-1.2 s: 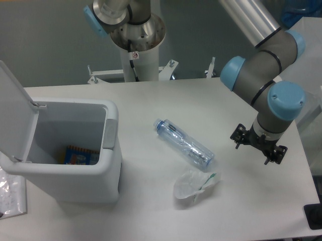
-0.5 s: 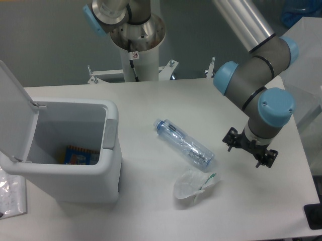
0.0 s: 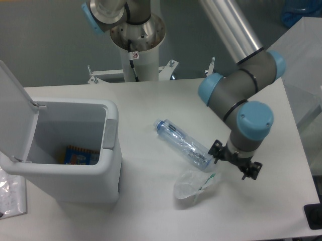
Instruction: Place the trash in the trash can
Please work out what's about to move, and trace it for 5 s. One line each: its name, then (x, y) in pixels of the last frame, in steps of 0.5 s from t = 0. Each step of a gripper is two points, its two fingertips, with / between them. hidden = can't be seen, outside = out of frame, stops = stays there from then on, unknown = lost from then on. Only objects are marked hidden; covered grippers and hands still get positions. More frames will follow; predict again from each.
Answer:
crumpled white plastic wrapper: (195, 185) (195, 185) (194, 185) (193, 186) (177, 177) (129, 153) (82, 145) (74, 153) (80, 156) stops
gripper: (245, 176)/(219, 162) (222, 187)/(198, 171) (211, 181)/(211, 181) (214, 182)/(214, 182) (201, 176)/(201, 176) (160, 151)/(160, 151) (99, 139)/(88, 130) (99, 143)/(73, 118) (185, 146)/(151, 128) (224, 156)/(194, 145) (219, 152)/(193, 149)

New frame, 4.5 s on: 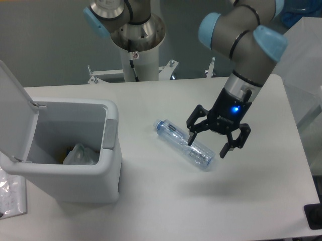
clear plastic bottle: (185, 144) (185, 144) (185, 144) (184, 144) (187, 142) (194, 146) (205, 164) (207, 174) (154, 147) (82, 132) (74, 134)
gripper: (224, 156)/(194, 145) (219, 152)/(193, 149) (219, 153)/(197, 159) (214, 153)/(192, 162) (211, 156)/(190, 164) (207, 164)/(196, 168) (222, 184)/(209, 188) (228, 193)/(209, 192) (184, 173)/(160, 163) (77, 139)/(53, 121) (74, 150)/(42, 120)

